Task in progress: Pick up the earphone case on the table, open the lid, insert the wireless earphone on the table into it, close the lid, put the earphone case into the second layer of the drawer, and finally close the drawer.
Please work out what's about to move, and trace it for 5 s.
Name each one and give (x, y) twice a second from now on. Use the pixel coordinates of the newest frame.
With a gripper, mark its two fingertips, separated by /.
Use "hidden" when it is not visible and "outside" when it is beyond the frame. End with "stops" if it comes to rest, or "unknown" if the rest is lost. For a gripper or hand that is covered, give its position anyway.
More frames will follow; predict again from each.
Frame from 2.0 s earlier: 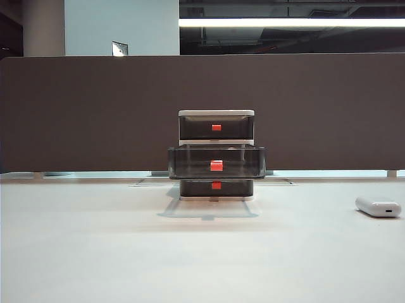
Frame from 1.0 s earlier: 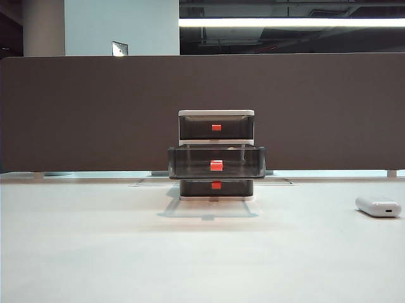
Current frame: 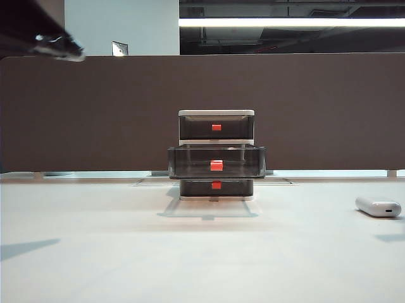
white earphone case: (378, 207) (378, 207) (378, 207) (378, 207) (378, 207) (378, 207) (381, 206) (387, 189) (378, 128) (354, 98) (278, 106)
robot's left gripper: (76, 48)/(79, 46) (87, 57)/(90, 55) (88, 54)/(91, 52) (88, 53)/(91, 51) (88, 53)/(91, 51) (88, 53)/(91, 51) (88, 53)/(91, 51) (88, 53)/(91, 51) (85, 80)/(87, 78) (101, 95)/(104, 93) (142, 114)/(145, 112)
robot's right gripper: outside (396, 109)/(398, 109) (353, 142)/(401, 150) (357, 180)/(403, 185) (354, 200)/(400, 203) (354, 209)/(400, 212) (363, 209)/(390, 211) (369, 197)/(397, 199) (354, 122)/(381, 128) (330, 94)/(357, 108) (253, 94)/(279, 113)

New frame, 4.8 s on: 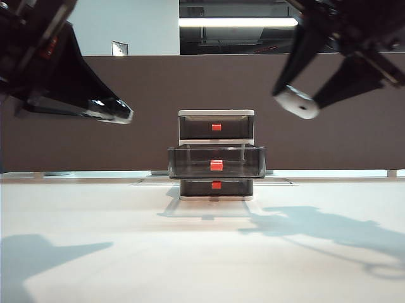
white earphone case: (297, 102) (242, 114) (212, 114) (205, 113) (195, 110) (184, 111) (173, 113) (169, 114) (165, 113) (164, 111) (163, 109)
robot's left gripper: (127, 113)/(129, 111) (151, 103)/(160, 95) (153, 118)/(178, 97) (157, 123)/(197, 85) (159, 123)/(199, 85) (159, 126)/(199, 88) (158, 132)/(198, 97) (162, 129)/(192, 103) (165, 128)/(189, 107) (169, 125)/(183, 113) (170, 125)/(182, 115)
robot's right gripper: (274, 95)/(301, 113) (212, 104)/(241, 127) (195, 100)/(224, 125) (189, 96)/(217, 122) (185, 90)/(213, 116) (166, 95)/(197, 121) (152, 96)/(184, 123) (149, 96)/(182, 123) (145, 96)/(178, 122) (140, 94)/(174, 121) (139, 93)/(173, 120)

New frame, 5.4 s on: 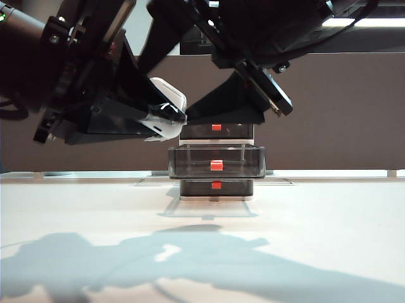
white earphone case: (163, 108) (165, 99) (167, 93) (170, 90) (171, 89) (170, 88) (168, 89) (169, 89) (170, 88) (169, 80) (169, 73)
robot's left gripper: (170, 125)/(182, 115) (172, 117)/(183, 106) (173, 112)/(184, 101) (172, 110)/(184, 104) (173, 107)/(183, 107) (173, 106)/(182, 109) (171, 106)/(180, 109) (170, 108)/(179, 111) (172, 107)/(181, 110) (174, 91)/(186, 82) (175, 88)/(186, 79)
robot's right gripper: (128, 85)/(175, 123) (145, 75)/(194, 116) (194, 43)/(238, 83) (211, 76)/(213, 78) (190, 79)/(192, 81) (183, 85)/(184, 87) (183, 80)/(185, 82) (179, 61)/(180, 63) (185, 61)/(187, 63) (262, 81)/(264, 82) (332, 97)/(333, 98)

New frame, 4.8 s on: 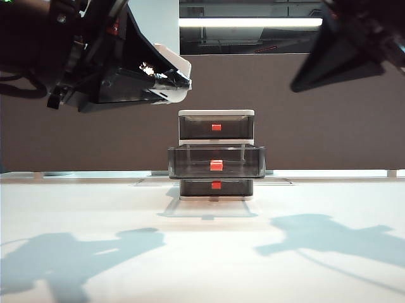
robot's right gripper: (297, 89)/(298, 90) (372, 104)/(374, 105) outside outside outside outside outside outside outside outside outside

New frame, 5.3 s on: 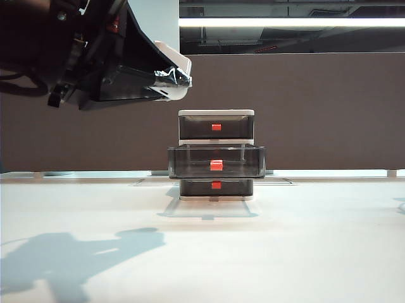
white wireless earbud: hidden hidden (363, 98) (282, 44) (222, 32) (190, 18) (192, 18) (188, 42) (182, 49) (182, 58) (182, 61)
robot's left gripper: (175, 88)/(186, 79) (175, 88)/(186, 79) (175, 88)/(186, 79) (175, 88)/(186, 79) (175, 88)/(186, 79) (174, 91)/(186, 82) (174, 93)/(185, 86) (174, 91)/(185, 87) stops
robot's right gripper: outside outside (360, 91)/(364, 92) (282, 44)/(286, 46) (196, 28)/(201, 31) (190, 11)/(195, 15) (190, 14)/(194, 18) (185, 36)/(190, 40) (178, 44)/(182, 48) (177, 48)/(182, 52) (175, 53)/(180, 57)

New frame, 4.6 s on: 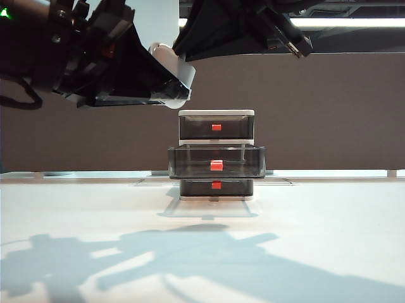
white earphone case: (171, 76) (171, 75) (171, 71) (171, 69) (178, 62) (195, 47) (195, 39) (187, 34) (174, 64) (202, 108) (211, 141)
white wireless earbud: (182, 61) (182, 61) (181, 57) (182, 58) (192, 50) (211, 37) hidden hidden hidden hidden hidden
robot's left gripper: (174, 93)/(185, 90) (174, 94)/(185, 90) (175, 89)/(186, 85) (175, 87)/(186, 82) (176, 82)/(187, 77) (198, 70)/(210, 66) (199, 57)/(211, 53) (193, 57)/(204, 50) (174, 78)/(185, 72) (210, 111)/(221, 107) (208, 138)/(226, 133)
robot's right gripper: (177, 53)/(182, 57) (172, 50)/(184, 59) (159, 28)/(191, 55) (167, 12)/(201, 41) (238, 49)/(239, 51) (213, 61)/(214, 63) (202, 38)/(202, 40) (212, 55)/(213, 57) (242, 86)/(244, 87) stops

